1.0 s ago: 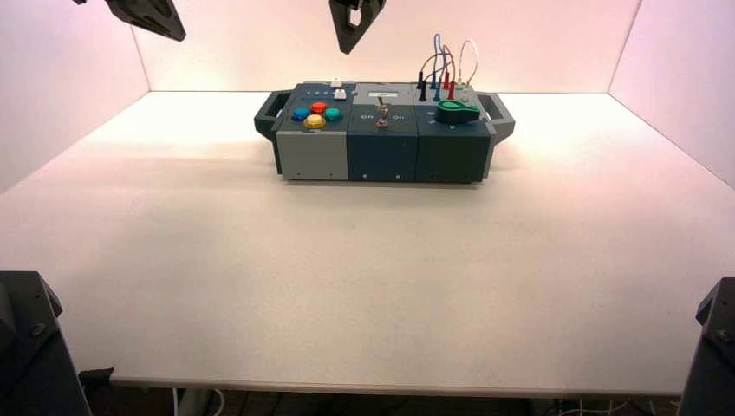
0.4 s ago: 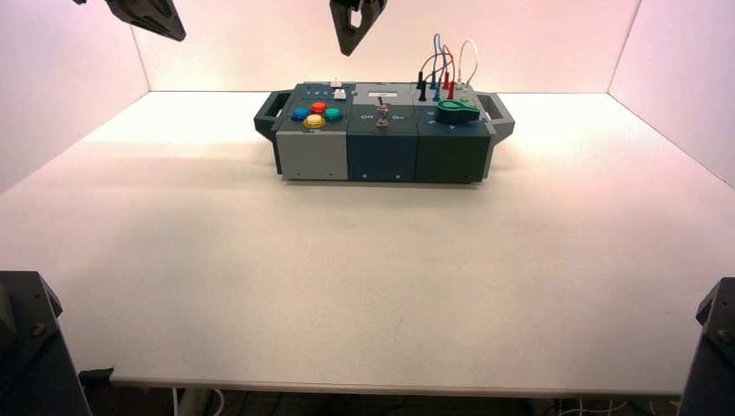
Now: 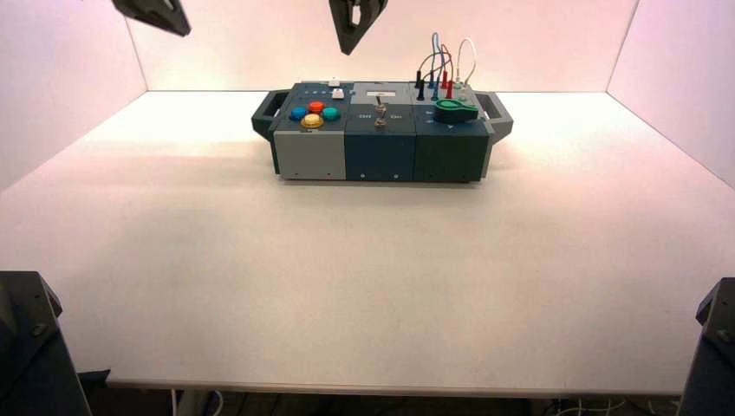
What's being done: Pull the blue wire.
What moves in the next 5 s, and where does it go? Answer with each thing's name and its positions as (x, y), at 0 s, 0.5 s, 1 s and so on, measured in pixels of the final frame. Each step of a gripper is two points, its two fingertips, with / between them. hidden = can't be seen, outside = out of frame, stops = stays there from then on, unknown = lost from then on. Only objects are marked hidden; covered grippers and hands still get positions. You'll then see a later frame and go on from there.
robot's left gripper: (158, 20)/(167, 18) (181, 19)/(236, 10) (213, 22)/(266, 13) (257, 6)/outside (260, 2)/outside stops
robot's right gripper: (343, 39)/(347, 35) (343, 24)/(380, 15) (374, 36)/(419, 34) (418, 41)/(464, 45) (419, 64)/(464, 67) (419, 72)/(462, 73) (415, 72)/(456, 72) (420, 79)/(454, 76) (426, 79)/(447, 78) (433, 79)/(438, 79) (439, 58)/(445, 58)

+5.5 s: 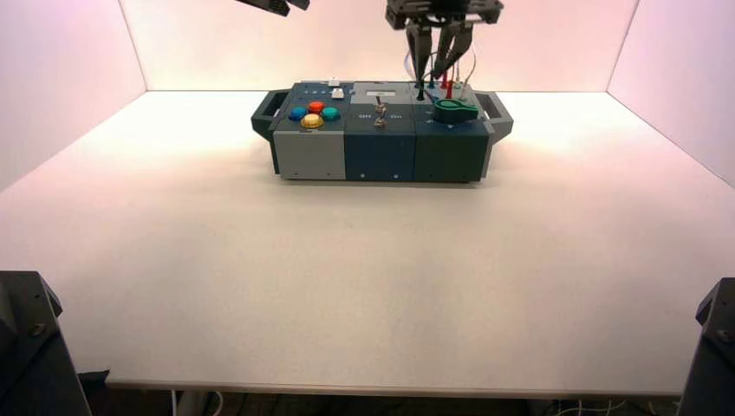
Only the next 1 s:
robot's right gripper: (406, 72)/(450, 68) (418, 44)/(475, 40) (439, 33)/(498, 28)

